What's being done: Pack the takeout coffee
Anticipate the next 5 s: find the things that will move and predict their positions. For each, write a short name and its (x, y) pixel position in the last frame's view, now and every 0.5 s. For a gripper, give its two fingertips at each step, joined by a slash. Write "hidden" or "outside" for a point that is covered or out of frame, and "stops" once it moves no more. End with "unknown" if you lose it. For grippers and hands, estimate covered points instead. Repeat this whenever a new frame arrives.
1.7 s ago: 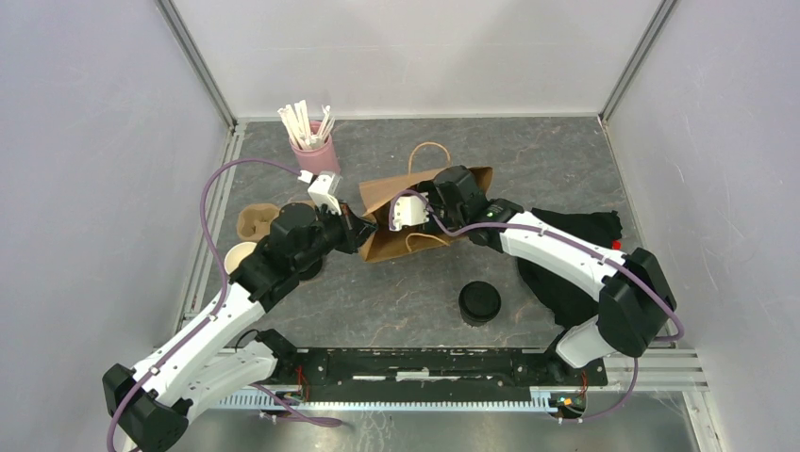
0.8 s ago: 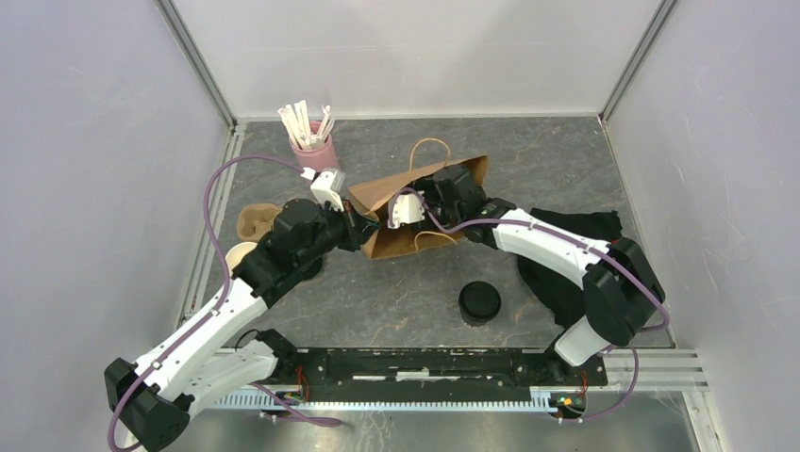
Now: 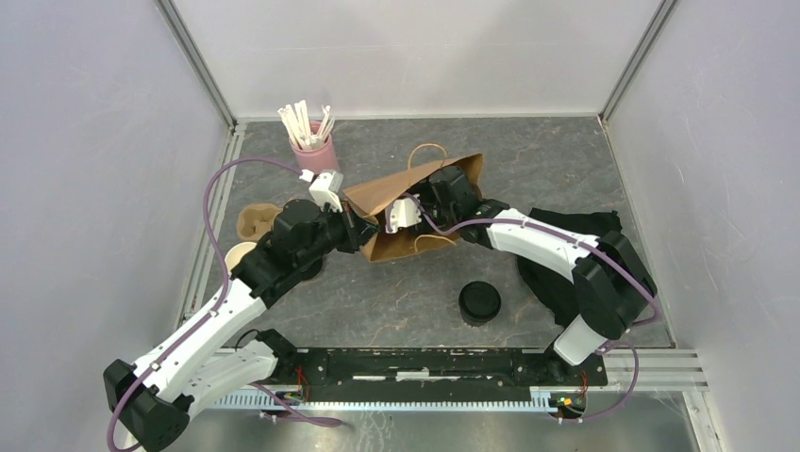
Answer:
brown paper bag: (418, 209) (415, 210) (415, 210) (424, 210) (431, 213) (427, 223) (422, 226) (421, 226) (425, 227) stops
robot's left gripper: (379, 227)/(379, 227) (378, 227)/(378, 227) (378, 229)/(378, 229) (381, 220)/(381, 220) (385, 220)/(385, 220) (381, 222)/(381, 222) (371, 220)/(371, 220) stops
robot's right gripper: (426, 209)/(424, 183) (425, 208)/(424, 182) (427, 208)/(426, 182) (431, 211)/(431, 185) (441, 233)/(441, 205) (445, 255)/(443, 227) (441, 256)/(438, 228) (436, 254)/(434, 226) (438, 253)/(438, 225) (437, 251)/(441, 213) (429, 224)/(443, 185)

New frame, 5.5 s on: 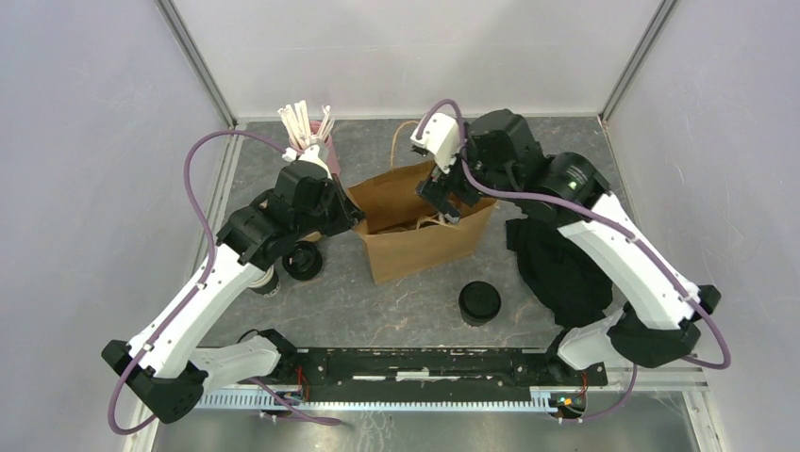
brown paper bag: (421, 222) (414, 216) (420, 214) (415, 220) (410, 224) (411, 223) (412, 222) (409, 221) (403, 220) (399, 217) (396, 214)
brown pulp cup carrier: (415, 241) hidden (408, 217) (408, 216) hidden hidden hidden hidden hidden hidden hidden
robot's left gripper: (363, 214)/(363, 214) (365, 212)/(365, 212) (362, 195)/(362, 195) (354, 214)/(354, 214) (356, 220)/(356, 220) (355, 226)/(355, 226) (360, 231)/(360, 231) stops
robot's right gripper: (432, 200)/(455, 160) (441, 190)/(471, 154) (432, 204)/(456, 164) (431, 246)/(434, 226) (420, 242)/(419, 230) (417, 245)/(413, 224) (417, 240)/(410, 210) (412, 239)/(399, 207) (409, 232)/(396, 201) (408, 227)/(397, 201) (405, 224)/(399, 206)

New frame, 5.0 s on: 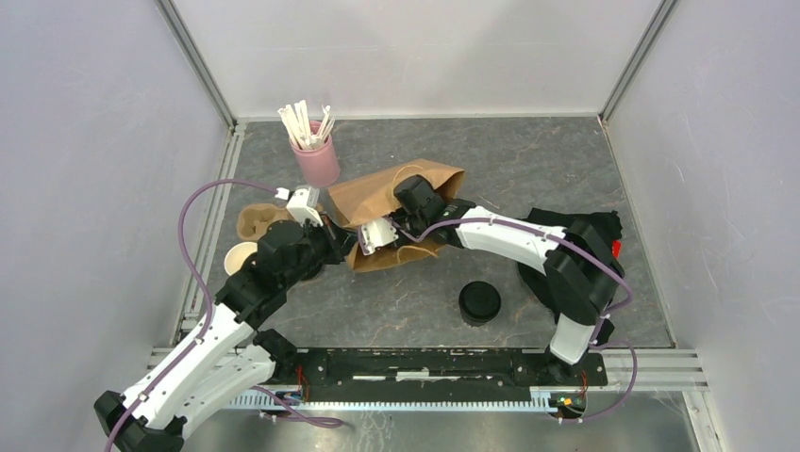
brown paper bag: (396, 214) (401, 217) (400, 217) (399, 217) (400, 217) (409, 219) stops
black lidded coffee cup: hidden hidden hidden hidden hidden hidden (402, 223) (397, 213) (395, 208) (390, 198) (383, 151)
robot's left gripper: (359, 233)/(359, 233) (362, 233)/(362, 233) (366, 236)/(366, 236) (360, 235)/(360, 235) (358, 232)/(358, 232) (360, 225)/(360, 225) (362, 217)/(362, 217) (367, 209)/(367, 209) (364, 221)/(364, 221) stops
robot's right gripper: (405, 224)/(399, 206) (408, 231)/(400, 201) (406, 234)/(396, 203) (401, 225)/(394, 203) (404, 227)/(398, 205) (401, 237)/(398, 213) (405, 234)/(409, 208) (395, 219)/(402, 193) (398, 217)/(404, 190) (396, 214)/(400, 185) (382, 169)/(392, 139)

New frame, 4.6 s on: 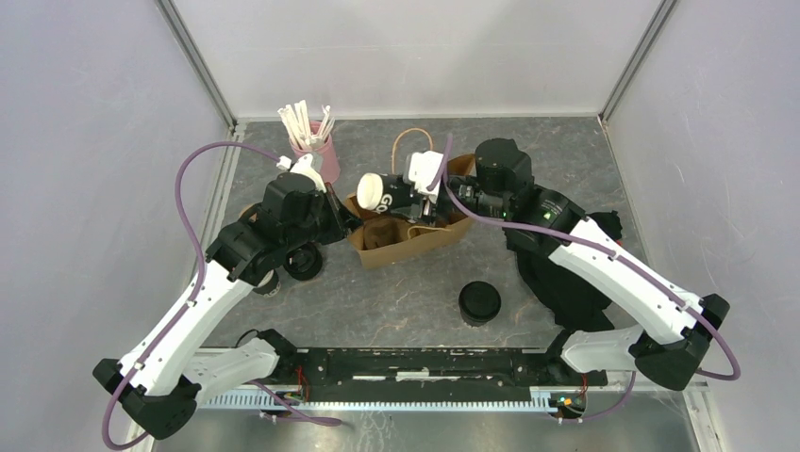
brown paper bag: (411, 216) (412, 217) (405, 210) (403, 209) (402, 209) stops
black lidded coffee cup: (389, 196) (383, 144) (389, 131) (390, 139) (390, 147) (393, 155) (394, 158) (384, 130) (374, 101) (370, 90) (369, 97)
robot's left gripper: (361, 221)/(361, 221) (355, 217)/(358, 216) (330, 188)/(359, 180) (333, 145)/(359, 131) (349, 142)/(375, 126) (363, 147)/(384, 134) (368, 156)/(383, 141) (343, 131)/(348, 110) (346, 101)/(333, 82) (348, 104)/(331, 88) (347, 112)/(330, 97)
robot's right gripper: (393, 207)/(398, 179) (384, 160)/(395, 129) (391, 143)/(404, 112) (390, 153)/(401, 122) (390, 163)/(399, 131) (392, 166)/(401, 135) (399, 176)/(417, 127) (449, 166)/(488, 133) (456, 104)/(480, 94) (436, 83)/(439, 67) (409, 93)/(418, 81)

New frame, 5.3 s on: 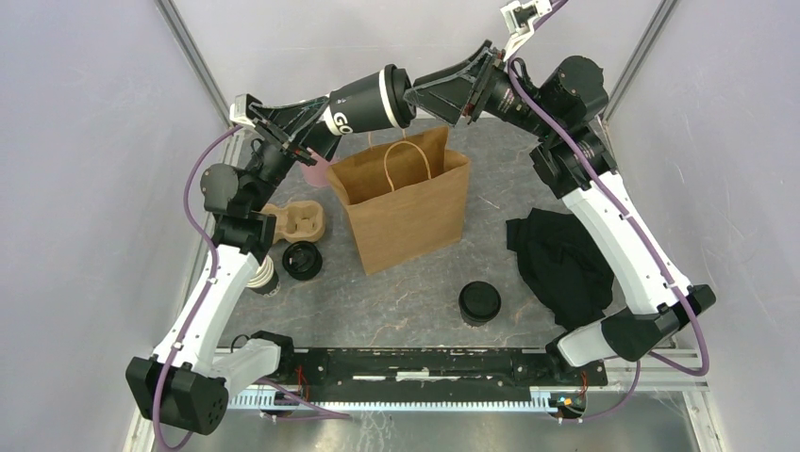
brown paper bag: (401, 202) (401, 202) (401, 202) (401, 202) (401, 202) (401, 202) (404, 201) (406, 199) (405, 204) (402, 220) (404, 225)
black lidded coffee cup: (369, 101) (366, 101) (365, 106) (383, 103) (431, 95) (479, 98) (485, 118) (466, 145) (444, 189) (421, 220) hidden
robot's left gripper: (346, 113)/(329, 98) (346, 113)/(328, 98) (346, 115)/(328, 99) (345, 141)/(335, 114) (312, 155)/(321, 132) (330, 197)/(348, 179) (345, 186)/(348, 184) (347, 185)/(347, 185) (347, 192)/(347, 192) (349, 199)/(349, 199) (348, 209)/(348, 209)
robot's right gripper: (406, 93)/(415, 82) (398, 99)/(408, 88) (397, 99)/(405, 90) (408, 98)/(420, 91) (456, 102)/(483, 87) (483, 115)/(516, 89) (484, 138)/(514, 106) (471, 166)/(491, 129) (452, 205)/(463, 168) (422, 239)/(427, 203) (418, 251)/(421, 216)

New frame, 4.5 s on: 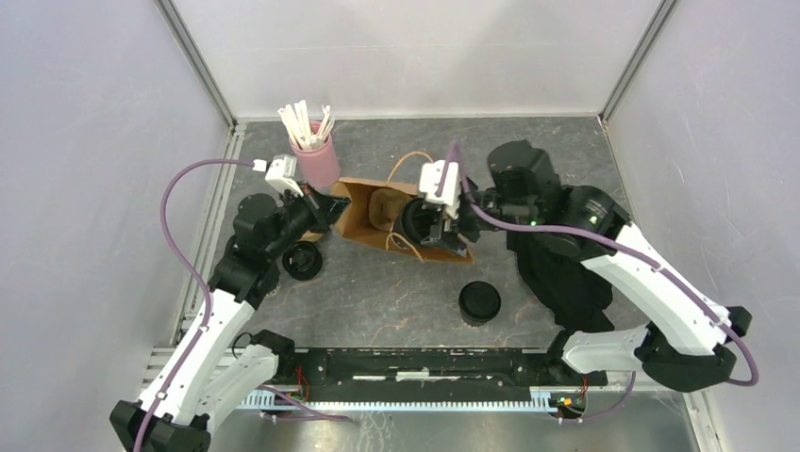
brown paper bag: (402, 220) (404, 225) (405, 231) (408, 232) (408, 237) (408, 235) (400, 237) (404, 233) stops
robot's left gripper: (349, 198)/(349, 198) (348, 208)/(348, 208) (348, 225)/(348, 225) (352, 235)/(352, 235) (353, 246)/(353, 246) (354, 245)/(354, 245) (344, 241)/(344, 241) (351, 242)/(351, 242) stops
robot's right gripper: (423, 238)/(428, 202) (417, 251)/(421, 216) (415, 251)/(414, 219) (411, 254)/(406, 225) (409, 242)/(406, 214) (411, 244)/(405, 217) (427, 245)/(424, 219) (430, 241)/(427, 214) (436, 235)/(433, 209) stops

